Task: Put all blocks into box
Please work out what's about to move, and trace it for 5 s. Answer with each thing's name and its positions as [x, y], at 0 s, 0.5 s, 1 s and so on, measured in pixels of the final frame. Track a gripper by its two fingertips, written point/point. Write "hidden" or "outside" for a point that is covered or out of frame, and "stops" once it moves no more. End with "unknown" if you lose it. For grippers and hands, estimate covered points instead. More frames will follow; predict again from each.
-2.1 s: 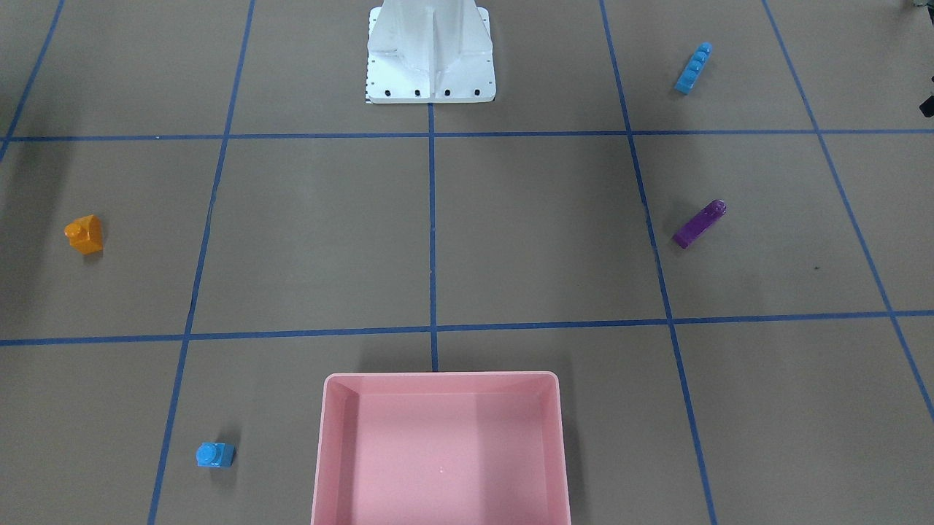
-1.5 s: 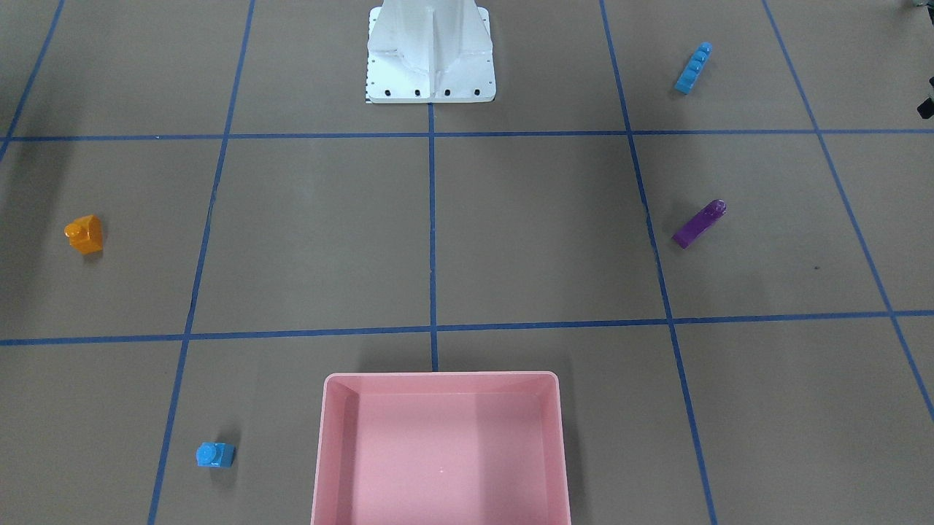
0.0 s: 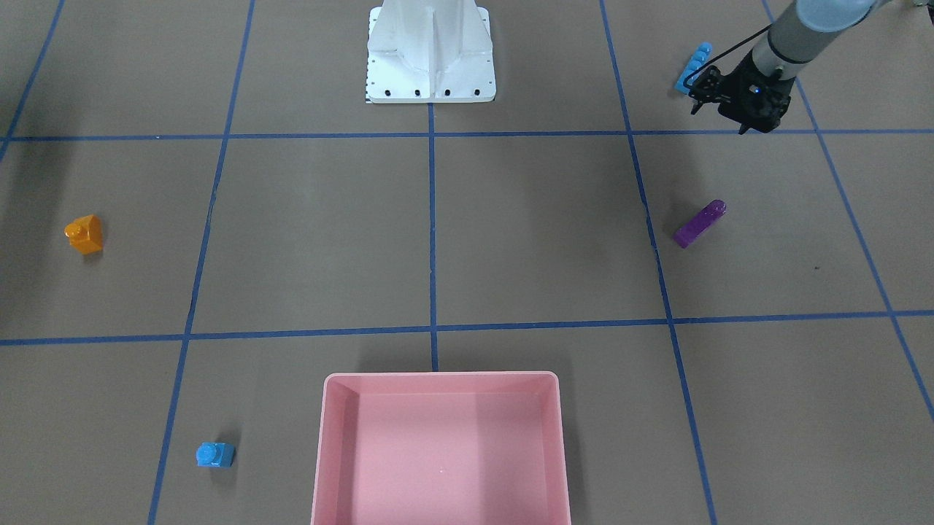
long blue block: [693, 67] [693, 67] [693, 67] [689, 64] [682, 58] [657, 94] [629, 145] [606, 221] [583, 297] [562, 374] [541, 452]
robot's left gripper: [739, 131]/[695, 112] [703, 88]/[666, 69] [715, 78]/[679, 60] [708, 76]/[683, 63] [687, 63]/[673, 56] [665, 88]/[649, 80] [630, 148]/[611, 142] [603, 220]/[581, 215] [586, 283]/[562, 280] [562, 384]/[537, 385] [549, 455]/[522, 457]
robot's right gripper: outside outside outside outside outside outside [40, 221]/outside [94, 225]/[41, 242] [103, 230]/[51, 245] [97, 238]/[74, 243] [107, 236]/[88, 241]

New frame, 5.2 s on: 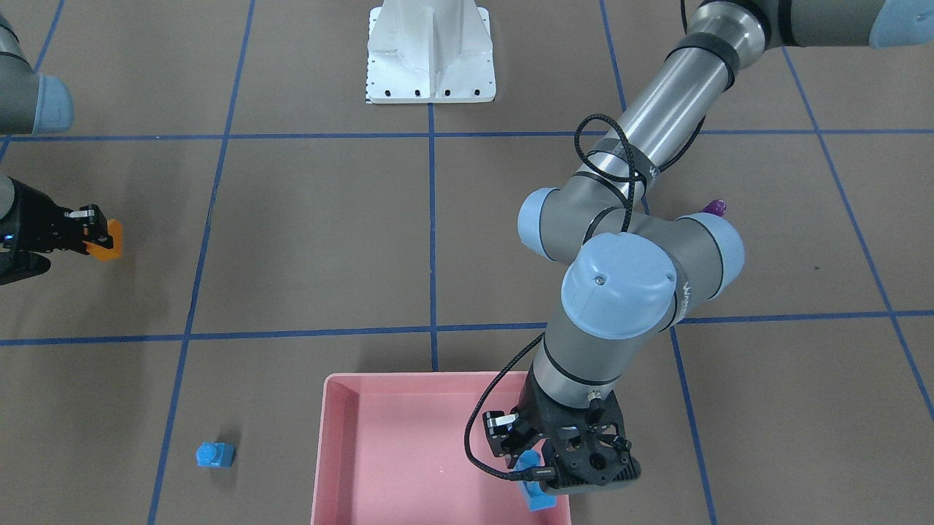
long blue block: [534, 477] [509, 482] [484, 486] [471, 489] stops
orange block: [104, 239] [191, 341] [278, 444] [343, 483] [384, 458] [425, 432] stops
long purple block: [699, 223] hidden hidden hidden hidden [699, 223] [699, 223] [697, 222] [694, 221] [691, 221] [679, 227]
robot's left gripper: [542, 458]/[511, 460] [546, 435]/[476, 439] [586, 374]/[521, 371] [666, 331]/[606, 318] [730, 269]/[672, 247] [740, 230]/[694, 201] [723, 226]/[686, 193] [723, 231]/[688, 199] [718, 232]/[685, 201] [703, 223]/[690, 211] [675, 232]/[658, 222]
robot's right gripper: [112, 245]/[92, 250] [167, 325]/[143, 329] [264, 461]/[236, 458] [383, 485]/[357, 478] [427, 461]/[383, 451] [395, 460]/[322, 446] [223, 428]/[157, 422] [152, 404]/[92, 399] [78, 360]/[23, 360] [39, 291]/outside outside

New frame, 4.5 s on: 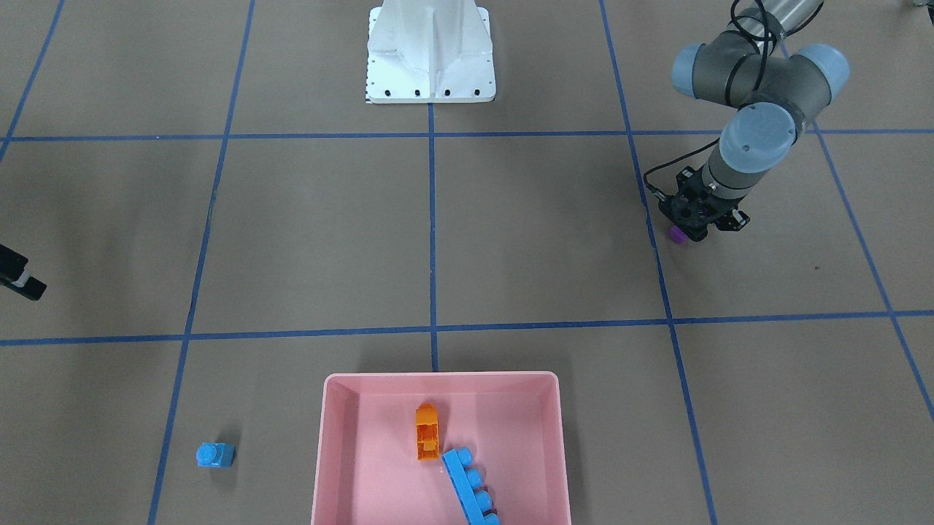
long purple block: [692, 220] [680, 227] [632, 245] [580, 266] [554, 285] [541, 304] [529, 328] [520, 380] [512, 431] [506, 465] [506, 465]
green block: hidden hidden hidden hidden hidden hidden hidden hidden hidden [84, 315] [241, 393]
robot's left gripper: [704, 223]/[691, 211] [678, 231]/[661, 221] [619, 240]/[597, 232] [575, 261]/[551, 256] [568, 271]/[542, 266] [561, 279]/[535, 275] [532, 325]/[505, 324] [519, 418]/[492, 419] [529, 443]/[481, 444] [536, 420]/[469, 419] [602, 347]/[543, 339]
robot's right gripper: [42, 297]/outside outside outside outside outside outside outside outside [2, 219]/outside [72, 352]/[48, 344] [248, 452]/[224, 444]

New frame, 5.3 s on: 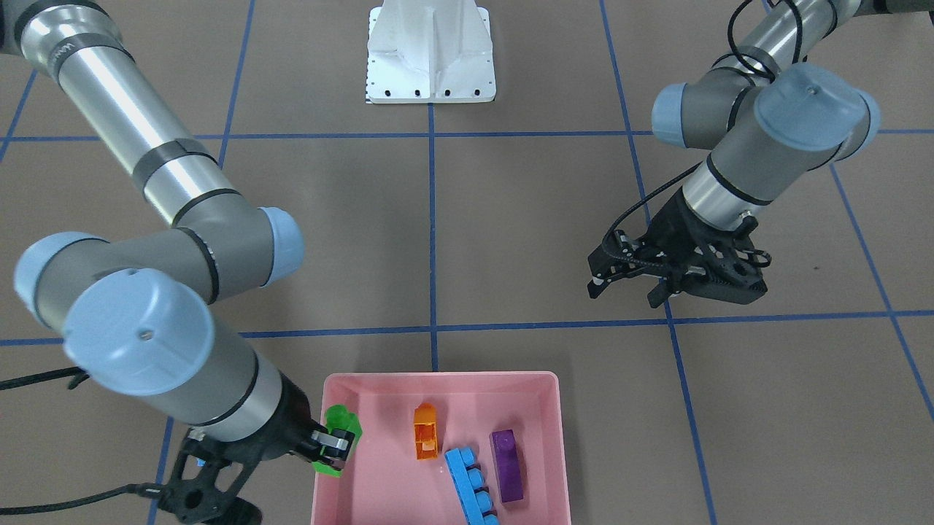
orange block: [426, 432] [442, 425] [458, 417] [475, 410] stops
green block: [336, 440] [343, 462] [351, 484] [358, 506] stops
small blue block: [215, 455] hidden hidden hidden hidden [215, 455] [215, 455] [288, 449] [365, 438] [404, 410] [404, 410]
robot's left gripper: [646, 305]/[590, 295] [675, 274]/[622, 264] [686, 259]/[634, 250] [685, 257]/[632, 248] [685, 255]/[632, 245] [686, 253]/[633, 243] [689, 256]/[636, 246] [688, 257]/[636, 247] [702, 262]/[648, 252] [787, 263]/[726, 251] [842, 210]/[779, 202]
robot's right gripper: [337, 460]/[313, 454] [401, 472]/[353, 461] [294, 497]/[230, 485] [225, 474]/[163, 468] [241, 454]/[179, 455] [246, 450]/[189, 451] [234, 457]/[212, 457] [251, 483]/[225, 483] [393, 432]/[367, 430] [410, 395]/[350, 393] [284, 338]/[219, 334]

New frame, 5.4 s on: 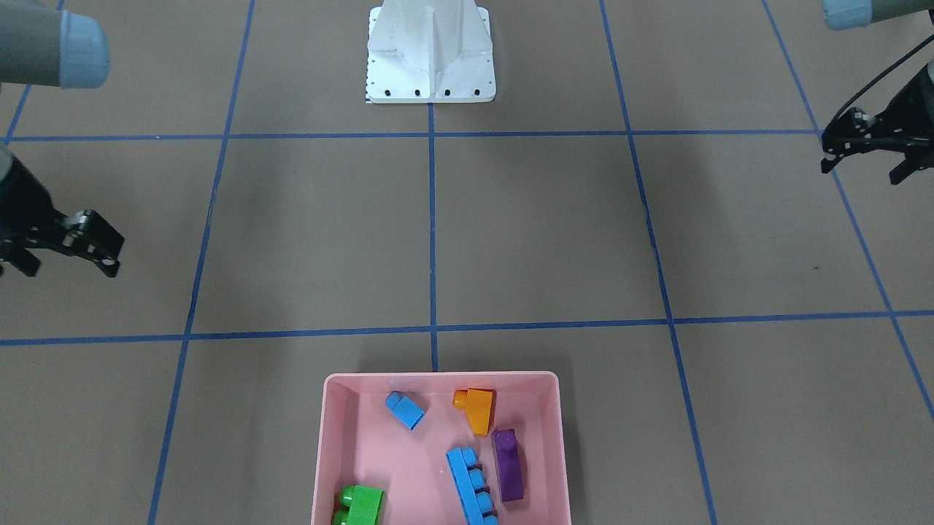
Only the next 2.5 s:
robot's left gripper: [889, 181]/[826, 170] outside/[881, 146] outside/[884, 146] stops
robot's right gripper: [112, 271]/[39, 271] outside outside stops

